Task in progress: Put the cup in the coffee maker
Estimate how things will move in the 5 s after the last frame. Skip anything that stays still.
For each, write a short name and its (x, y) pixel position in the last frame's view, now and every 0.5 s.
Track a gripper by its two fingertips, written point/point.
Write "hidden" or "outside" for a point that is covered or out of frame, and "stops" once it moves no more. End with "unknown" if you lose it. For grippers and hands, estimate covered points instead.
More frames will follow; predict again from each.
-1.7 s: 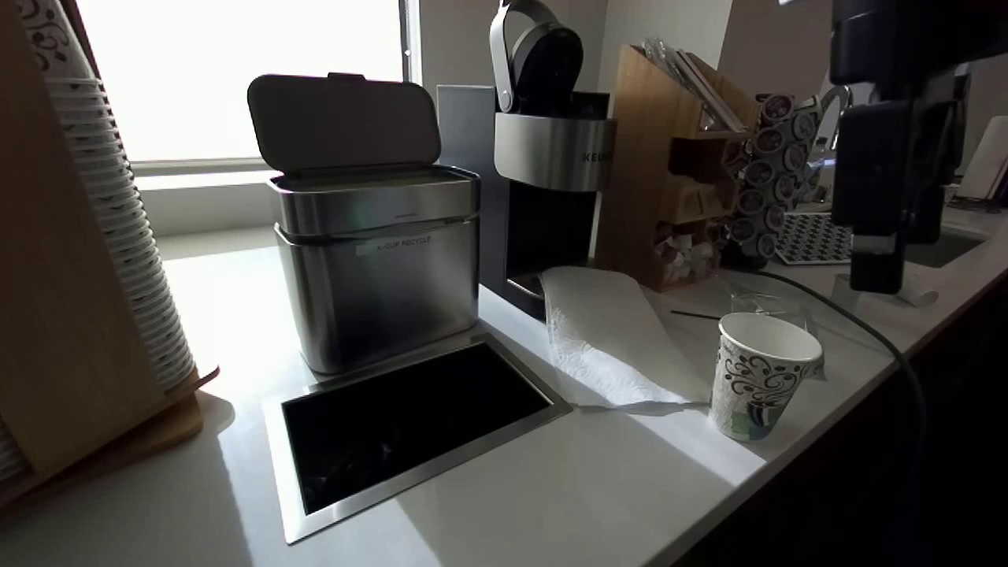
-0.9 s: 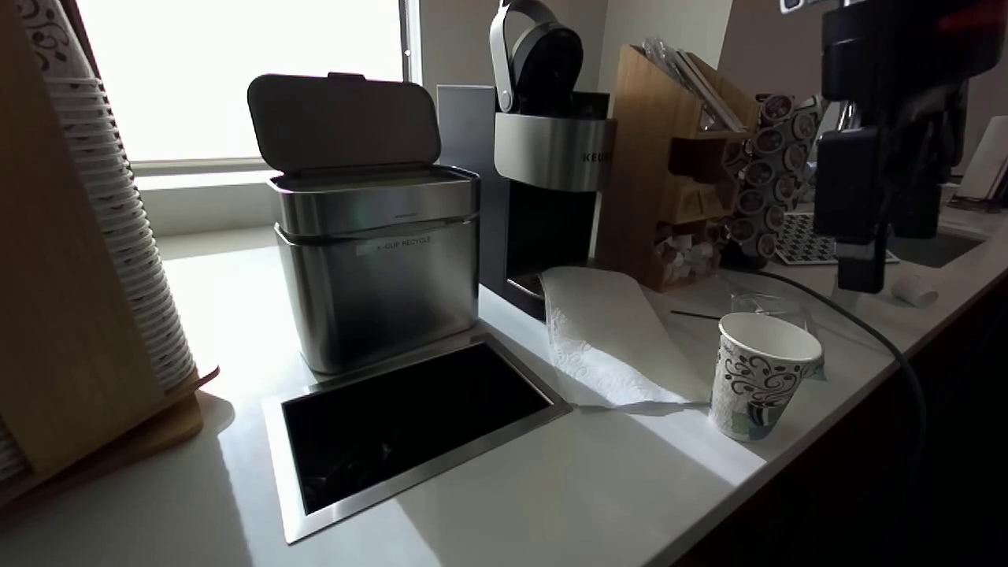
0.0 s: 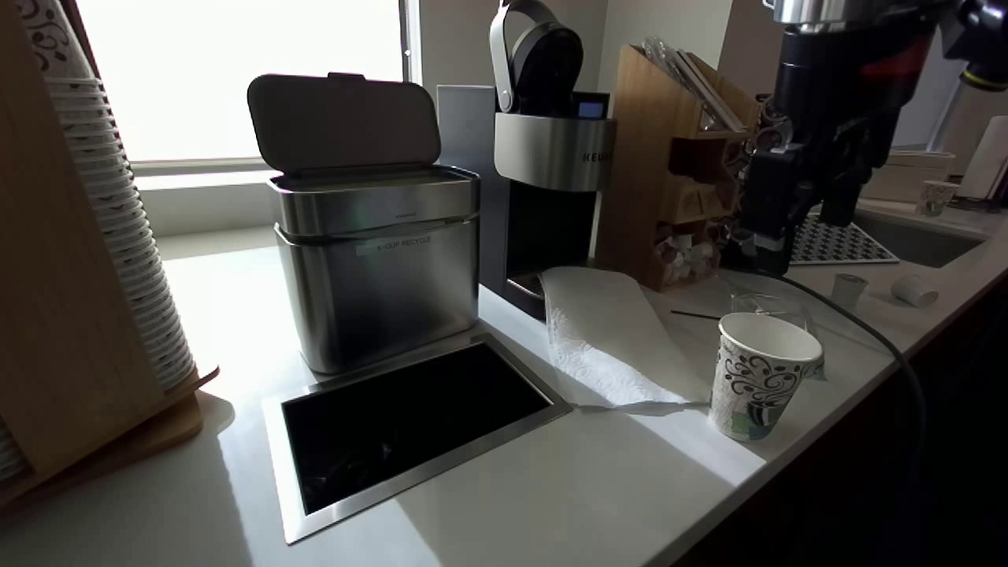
gripper: (830, 223)/(772, 268) (822, 227)/(765, 270) (769, 241)/(714, 280) (748, 231)/(695, 266) (746, 223)/(691, 253) (705, 231)/(653, 250) (661, 261)/(616, 278) (650, 278)/(608, 295) (648, 292)/(609, 312) (630, 315)/(610, 326) (626, 327)/(626, 327)

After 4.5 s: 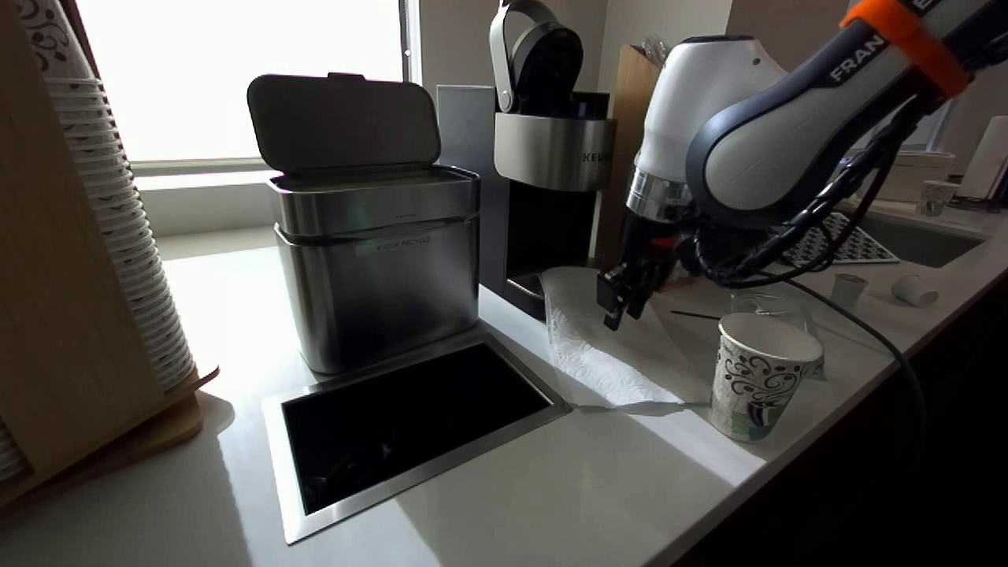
white paper towel: (614, 342) (618, 341) (627, 339) (637, 337) (650, 336) (660, 336) stops
gripper: (632, 314)/(610, 326) (626, 326)/(625, 327) (640, 330)/(639, 330) (660, 333)/(660, 333) (683, 333)/(682, 333) (698, 333)/(697, 333) (716, 327)/(697, 330) (721, 263)/(669, 270) (711, 256)/(650, 266) (725, 263)/(675, 279) (758, 278)/(723, 299)

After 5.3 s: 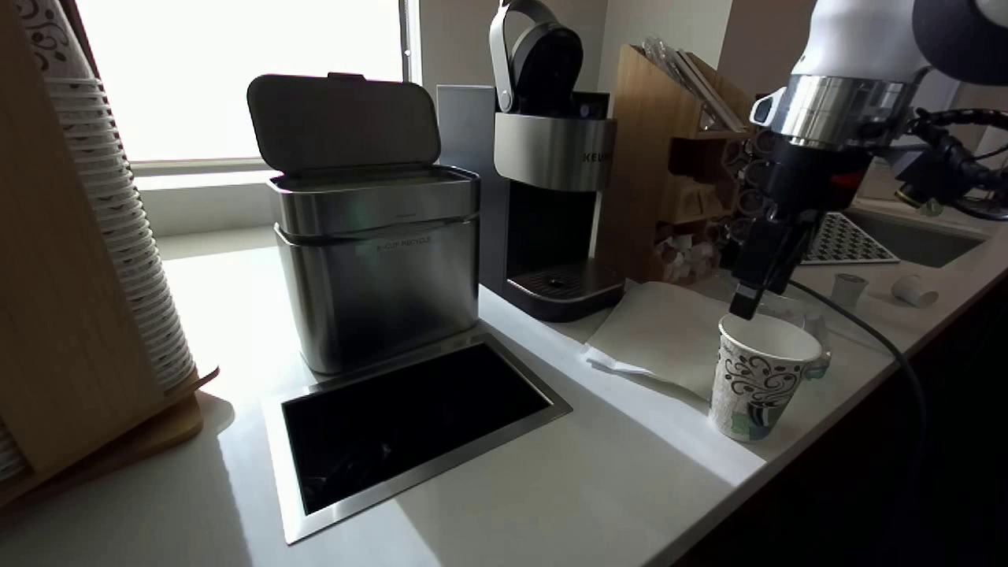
patterned paper cup: (761, 375) (760, 375) (748, 366) (714, 332) (668, 285) (627, 273) (611, 249) (595, 239) (584, 231) (595, 241) (600, 255)
white paper towel: (663, 337) (663, 337) (662, 335) (658, 319) (647, 304) (656, 319) (658, 331) (657, 329) (660, 341) stops
gripper: (769, 291)/(741, 315) (774, 320)/(760, 337) (759, 329)/(757, 331) (726, 297)/(725, 298) (686, 259)/(684, 260) (648, 249)/(647, 250) (637, 229)/(635, 229) (621, 220)/(620, 220) (609, 209)/(607, 210) (623, 227)/(621, 227) (628, 236)/(626, 236)

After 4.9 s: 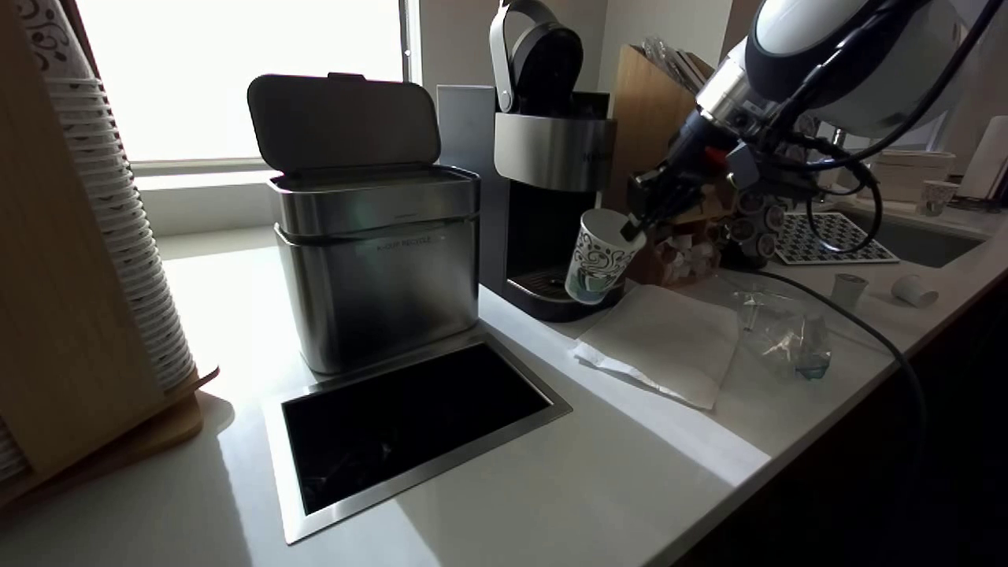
gripper: (627, 238)/(626, 238) (627, 234)/(625, 234) (619, 234)/(617, 234) (622, 237)/(611, 235) (635, 235)/(599, 228) (641, 235)/(596, 226) (638, 228)/(594, 221) (635, 215)/(592, 212) (654, 203)/(612, 204) (665, 211)/(640, 214) (658, 234)/(657, 235)

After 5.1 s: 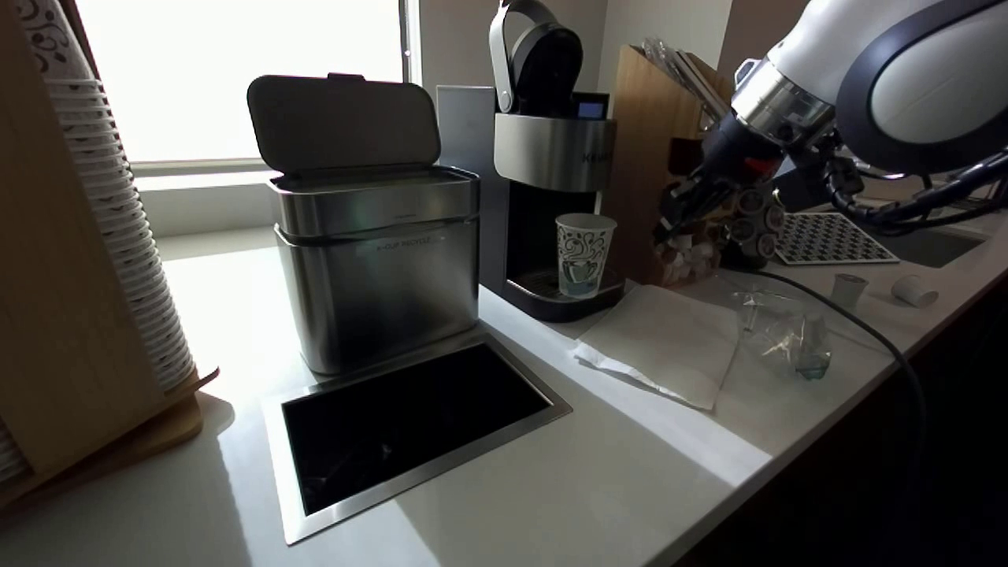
gripper: (658, 238)/(657, 238) (645, 251)/(645, 251) (626, 253)/(625, 253) (611, 256)/(611, 257) (608, 256)/(607, 256) (604, 257)/(604, 258) (602, 273)/(602, 273) (609, 277)/(609, 277) (602, 286)/(602, 286) (597, 283)/(596, 284) (591, 286)/(591, 286)

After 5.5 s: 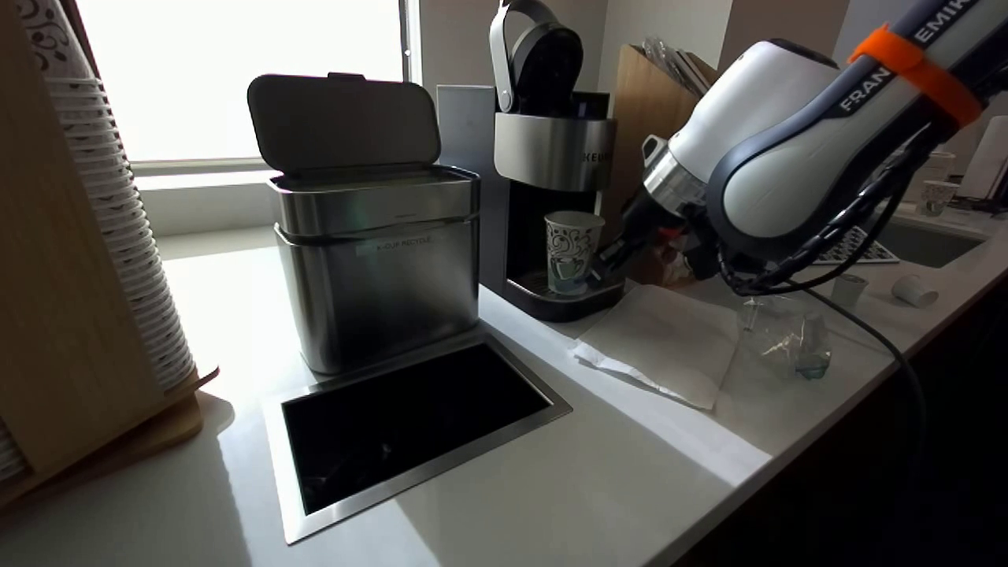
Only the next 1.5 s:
gripper: (590, 285)/(590, 285) (616, 281)/(616, 281) (648, 274)/(633, 285) (689, 254)/(654, 276)

